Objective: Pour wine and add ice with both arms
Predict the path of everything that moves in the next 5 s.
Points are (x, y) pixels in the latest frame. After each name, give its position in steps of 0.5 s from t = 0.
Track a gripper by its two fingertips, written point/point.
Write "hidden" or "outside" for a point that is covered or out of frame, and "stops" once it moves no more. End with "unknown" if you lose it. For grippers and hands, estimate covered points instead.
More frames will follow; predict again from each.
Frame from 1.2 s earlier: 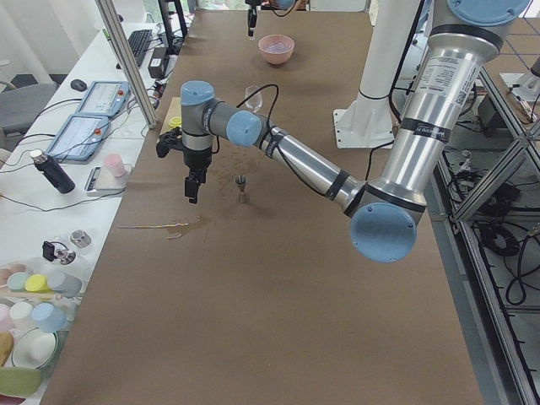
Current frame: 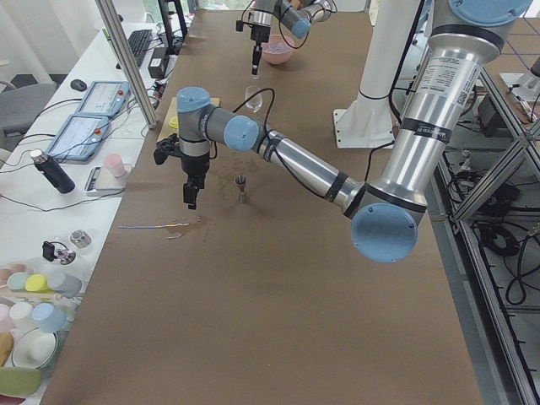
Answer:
clear ice cube: (255, 77) (254, 92) (254, 105) stops
robot's left gripper: (193, 208)/(201, 190) (193, 210)/(201, 191) (193, 211)/(201, 192) (190, 212)/(200, 193) (189, 223)/(203, 204) (194, 235)/(204, 212) (203, 260)/(212, 232) (220, 293)/(228, 262) (222, 303)/(229, 272) (225, 315)/(230, 284) (222, 309)/(227, 278)
robot's right gripper: (255, 76)/(255, 75) (255, 81)/(255, 80) (254, 81)/(254, 80) (253, 72)/(253, 68) (255, 47)/(252, 38) (258, 25)/(254, 16) (264, 18)/(261, 9) (263, 12)/(263, 4) (266, 12)/(266, 5) (265, 5)/outside (266, 1)/outside

